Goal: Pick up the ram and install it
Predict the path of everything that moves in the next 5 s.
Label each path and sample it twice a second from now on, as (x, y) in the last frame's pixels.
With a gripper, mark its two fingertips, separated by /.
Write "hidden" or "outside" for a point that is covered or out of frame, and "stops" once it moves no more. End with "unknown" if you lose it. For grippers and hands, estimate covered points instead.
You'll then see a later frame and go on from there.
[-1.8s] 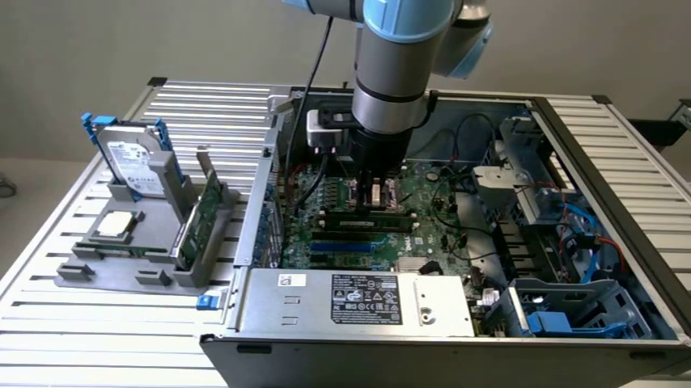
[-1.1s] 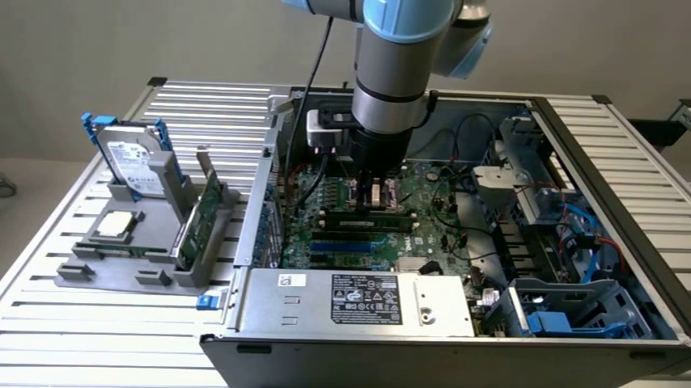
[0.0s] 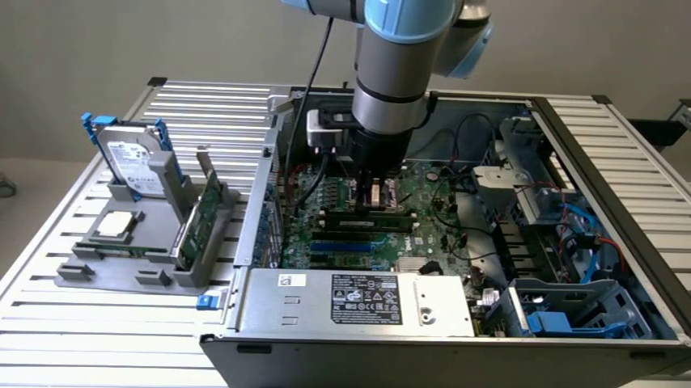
gripper: (361, 212)/(361, 212) (361, 213)/(361, 213) (361, 214)/(361, 214) (361, 215)/(361, 215) (361, 213)/(361, 213) (362, 208)/(362, 208) (366, 208)/(366, 208) stops

